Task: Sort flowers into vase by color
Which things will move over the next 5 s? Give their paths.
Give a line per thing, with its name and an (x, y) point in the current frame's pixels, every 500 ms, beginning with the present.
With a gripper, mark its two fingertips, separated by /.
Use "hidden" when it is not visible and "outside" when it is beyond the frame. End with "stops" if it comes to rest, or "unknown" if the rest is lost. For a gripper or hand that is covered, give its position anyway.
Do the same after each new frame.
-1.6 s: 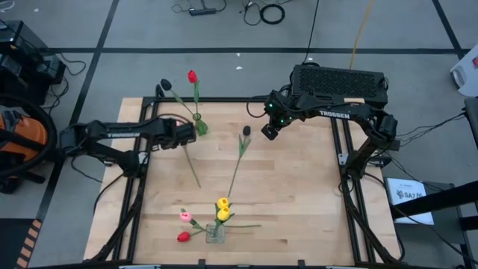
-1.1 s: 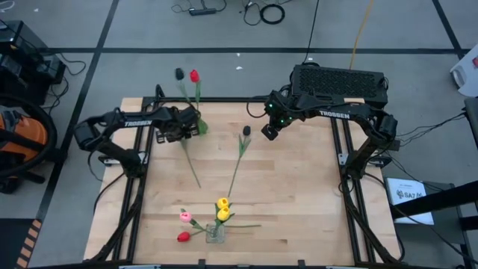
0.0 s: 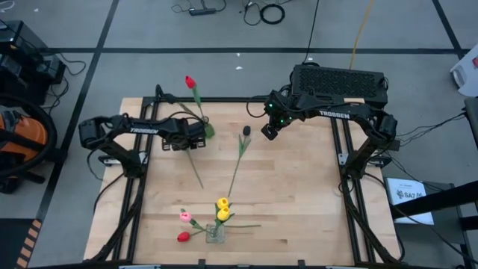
pink tulip: (189, 153) (189, 153) (189, 153) (189, 153) (188, 156) (187, 158) (187, 158) (190, 152) (184, 161) (171, 146) (184, 133)
black tulip: (187, 112) (187, 117) (187, 117) (187, 117) (187, 117) (187, 117) (187, 117) (187, 117) (187, 117) (187, 117) (204, 122)
robot's left gripper: (184, 146)/(191, 146) (184, 146)/(191, 146) (184, 143)/(192, 143) (187, 148)/(194, 149) (189, 154)/(196, 155) (188, 155)/(195, 156) (185, 157)/(193, 157) (187, 159)/(192, 160) (183, 164)/(184, 164) (171, 154)/(171, 154) (183, 137)/(183, 137)
robot's right gripper: (271, 125)/(272, 125) (271, 125)/(272, 125) (271, 125)/(272, 125) (271, 125)/(272, 125) (271, 125)/(272, 125) (270, 124)/(270, 124) (269, 124)/(270, 123) (269, 124)/(270, 123) (269, 129)/(269, 128) (268, 131)/(269, 131) (272, 137)/(272, 137)

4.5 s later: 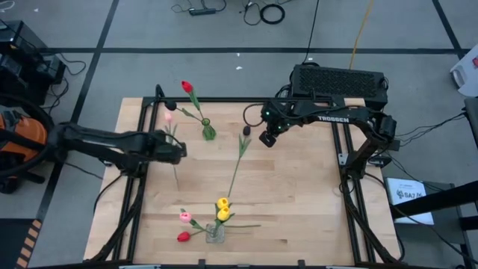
pink tulip: (171, 146) (184, 133) (181, 123) (197, 147) (201, 156) (200, 159) (197, 168) (198, 180) (198, 187) (198, 192) (203, 200)
black tulip: (187, 117) (204, 122) (214, 121) stops
robot's left gripper: (171, 154)/(171, 154) (183, 137)/(183, 137) (181, 133)/(181, 133) (191, 150)/(191, 150) (202, 170)/(202, 170) (203, 169)/(203, 169) (201, 178)/(201, 178) (202, 188)/(202, 188) (207, 203)/(207, 203) (207, 211)/(207, 211) (206, 212)/(206, 212)
robot's right gripper: (268, 131)/(269, 131) (272, 137)/(272, 137) (268, 147)/(268, 147) (269, 156)/(269, 156) (275, 169)/(276, 168) (275, 176)/(276, 176) (261, 185)/(261, 184) (271, 191)/(271, 191) (272, 191)/(272, 191) (271, 187)/(271, 187) (271, 186)/(271, 186)

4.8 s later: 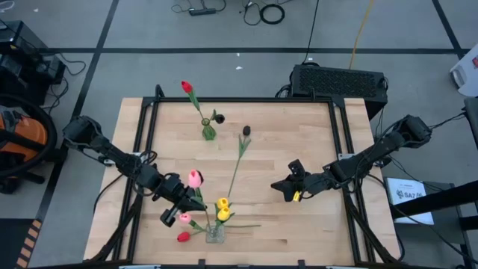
pink tulip: (199, 195) (210, 208) (208, 211) (203, 212) (199, 213) stops
robot's left gripper: (206, 210)/(206, 210) (211, 216)/(211, 216) (215, 218)/(213, 220) (215, 218)/(212, 222) (213, 218)/(206, 227) (201, 210)/(195, 219) (188, 191)/(183, 201) (171, 171)/(166, 181) (167, 162)/(162, 171) stops
robot's right gripper: (271, 186)/(271, 186) (271, 186)/(271, 186) (271, 186)/(271, 186) (271, 186)/(271, 186) (271, 186)/(271, 186) (270, 179)/(270, 179) (262, 173)/(263, 173) (237, 157)/(237, 157) (240, 154)/(240, 154) (242, 147)/(244, 147) (238, 143)/(246, 143)

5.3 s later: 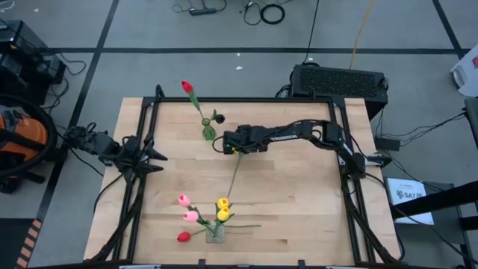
black tulip: (240, 158) (244, 159) (246, 156) (245, 145) (245, 134) (238, 123) (221, 113) (204, 102) (208, 86) (211, 75) (207, 83)
robot's left gripper: (167, 160)/(164, 169) (168, 159)/(165, 168) (168, 159)/(165, 168) (168, 159)/(165, 168) (169, 148)/(167, 158) (168, 138)/(169, 147) stops
robot's right gripper: (237, 148)/(245, 148) (243, 152)/(245, 151) (247, 145)/(247, 145) (272, 115)/(272, 115) (258, 118)/(258, 118) (224, 121)/(224, 121) (199, 104)/(199, 104) (202, 94)/(202, 94) (209, 74)/(209, 74) (210, 66)/(210, 66) (204, 78)/(204, 78)

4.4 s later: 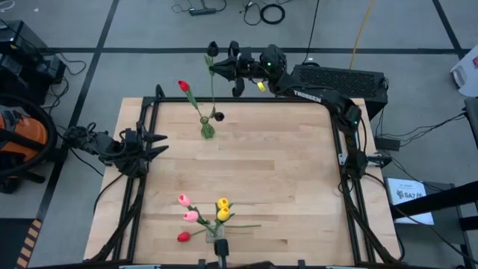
black tulip: (212, 74) (208, 81) (203, 89) (203, 95) (202, 101) (199, 105) stops
robot's left gripper: (167, 137)/(168, 147) (167, 137)/(168, 146) (167, 136)/(168, 145) (167, 136)/(168, 145) (167, 136)/(168, 145) (167, 137)/(169, 146) (167, 136)/(169, 145) (167, 136)/(169, 146) (168, 144)/(168, 154) stops
robot's right gripper: (211, 65)/(211, 65) (204, 77)/(204, 77) (201, 80)/(201, 80) (199, 85)/(199, 85) (198, 94)/(198, 93) (199, 95)/(198, 91) (211, 74)/(212, 70) (257, 91)/(257, 91) (261, 153)/(261, 152) (249, 204)/(249, 204) (242, 215)/(243, 210)

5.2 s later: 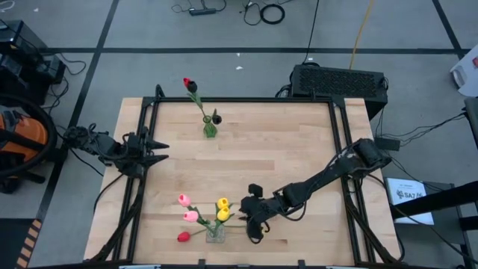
red tulip with bare stem: (216, 231) (216, 229) (215, 226) (224, 211) (246, 176) (248, 168) (250, 160) (257, 164) (232, 146) (228, 123) (220, 91)
robot's left gripper: (169, 147)/(169, 156) (169, 147)/(169, 156) (169, 147)/(169, 157) (169, 147)/(169, 157) (169, 147)/(169, 156) (181, 158)/(180, 167) (185, 147)/(185, 156) (187, 144)/(187, 153) stops
robot's right gripper: (238, 219)/(239, 212) (228, 233)/(227, 223) (234, 226)/(234, 225) (235, 210)/(235, 210) (259, 183)/(259, 183) (264, 172)/(264, 172) (262, 166)/(262, 166) (269, 166)/(269, 166) (247, 149)/(247, 149) (243, 135)/(243, 135) (227, 92)/(227, 92)

